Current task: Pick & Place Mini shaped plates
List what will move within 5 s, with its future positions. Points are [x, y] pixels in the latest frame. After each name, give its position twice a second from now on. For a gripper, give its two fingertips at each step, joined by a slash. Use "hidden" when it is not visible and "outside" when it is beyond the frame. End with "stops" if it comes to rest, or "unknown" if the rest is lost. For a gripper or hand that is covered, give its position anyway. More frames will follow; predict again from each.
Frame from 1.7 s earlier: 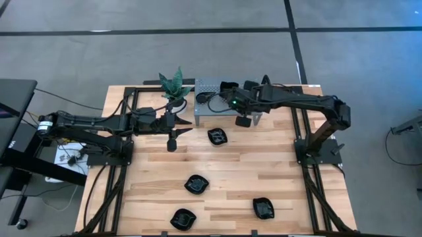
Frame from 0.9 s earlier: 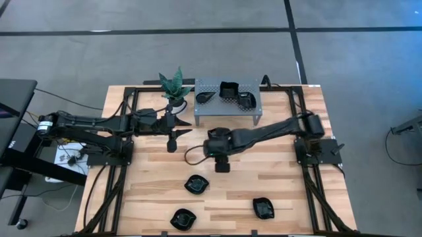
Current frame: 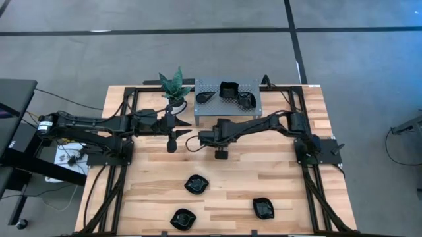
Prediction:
black leaf-shaped mini plate: [218, 136] [238, 126] hidden hidden hidden [247, 99] stops
robot's right gripper: [221, 140]/[221, 140] [238, 127]/[238, 127] [245, 110]/[245, 110] [246, 107]/[246, 107] [246, 107]/[247, 103] [243, 122]/[245, 117] [251, 173]/[253, 168] [249, 206]/[251, 202] [247, 211]/[250, 207] [249, 214]/[253, 211] [252, 211]/[256, 208]

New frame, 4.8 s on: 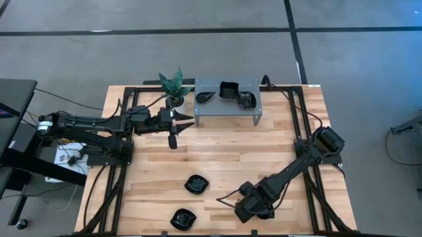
black leaf-shaped mini plate: [264, 209] [264, 209] [264, 208] [264, 203] [253, 187] [247, 166] [248, 137] [249, 108] [249, 97] stops
robot's right gripper: [251, 212]/[255, 209] [253, 211]/[257, 208] [252, 211]/[257, 208] [255, 208]/[258, 206] [245, 208]/[245, 208] [228, 160]/[228, 160] [245, 98]/[245, 98] [246, 96]/[246, 96] [241, 97]/[241, 97] [239, 98]/[242, 96] [239, 107]/[241, 105]

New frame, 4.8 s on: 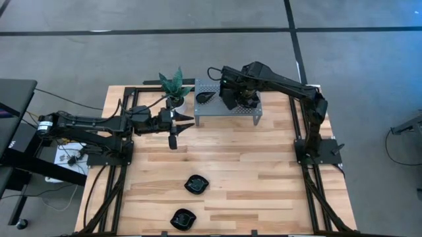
robot's left gripper: [194, 119]/[195, 123] [194, 119]/[195, 124] [194, 119]/[195, 124] [194, 119]/[195, 124] [194, 119]/[195, 124] [194, 119]/[195, 124] [194, 119]/[195, 124] [194, 119]/[195, 124] [199, 142]/[198, 147] [206, 173]/[203, 178] [195, 186]/[193, 193]
robot's right gripper: [241, 99]/[243, 98] [236, 112]/[236, 112] [239, 106]/[239, 106] [241, 103]/[241, 103] [254, 93]/[254, 93] [252, 96]/[252, 96] [250, 102]/[250, 102] [247, 96]/[247, 96] [254, 126]/[254, 126] [237, 142]/[237, 142] [221, 154]/[221, 150]

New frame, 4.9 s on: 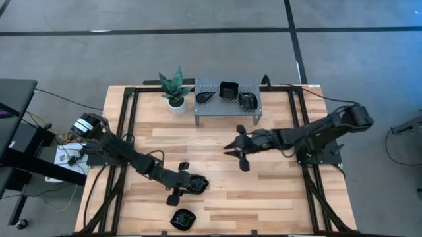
black leaf-shaped mini plate: [196, 184] [195, 186] [195, 188] [195, 185] [198, 180] [203, 174] [204, 171] [206, 168] [219, 151] [240, 125] [251, 105]
robot's left gripper: [195, 187]/[193, 194] [192, 186]/[190, 191] [190, 193]/[188, 198] [191, 188]/[190, 192] [193, 188]/[193, 189] [198, 181]/[198, 181] [200, 179]/[200, 179] [202, 173]/[201, 174] [204, 164]/[203, 169] [207, 153]/[206, 158] [207, 142]/[207, 146]
robot's right gripper: [224, 153]/[224, 150] [216, 157]/[216, 152] [217, 158]/[217, 152] [216, 159]/[216, 154] [215, 173]/[213, 168] [211, 179]/[209, 174] [211, 177]/[209, 173] [211, 176]/[210, 176] [212, 173]/[212, 172] [236, 141]/[236, 140] [250, 105]/[250, 105]

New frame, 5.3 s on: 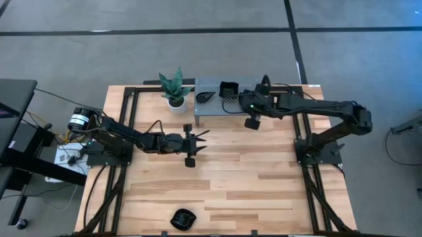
black leaf-shaped mini plate: [183, 219] [183, 219] [183, 219] [183, 219] [184, 220] [184, 220] [187, 215] [199, 193] [214, 160] [218, 162] [218, 156]
robot's left gripper: [207, 141]/[207, 146] [207, 142]/[207, 146] [207, 150]/[207, 155] [204, 183]/[202, 188] [184, 200]/[184, 205] [183, 210]/[182, 214] [183, 211]/[183, 213] [200, 183]/[200, 183] [211, 149]/[211, 149] [216, 153]/[216, 153] [215, 149]/[215, 149]
robot's right gripper: [248, 106]/[248, 106] [245, 104]/[245, 101] [246, 123]/[247, 120] [233, 160]/[233, 156] [227, 168]/[227, 165] [227, 168]/[227, 165] [224, 165]/[223, 161] [224, 172]/[221, 164] [225, 170]/[223, 163] stops

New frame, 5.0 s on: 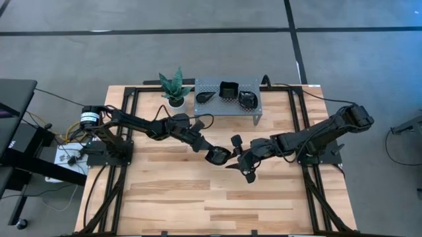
black leaf-shaped mini plate: [218, 156] [218, 153] [222, 153] [237, 141] [248, 120] [250, 95] [249, 99] stops
robot's left gripper: [215, 149]/[215, 149] [215, 148]/[215, 148] [216, 144]/[217, 145] [213, 148]/[212, 149] [193, 142]/[192, 144] [195, 133]/[194, 134] [194, 133]/[194, 134] [194, 133]/[194, 134] [176, 118]/[176, 120] [151, 115]/[151, 117] [160, 122]/[160, 124]
robot's right gripper: [225, 168]/[223, 162] [224, 161]/[223, 159] [226, 162]/[226, 162] [233, 154]/[233, 154] [241, 110]/[241, 110] [245, 102]/[246, 100] [242, 105]/[244, 103] [249, 100]/[249, 99] [254, 103]/[254, 103] [270, 114]/[270, 114] [264, 132]/[264, 132]

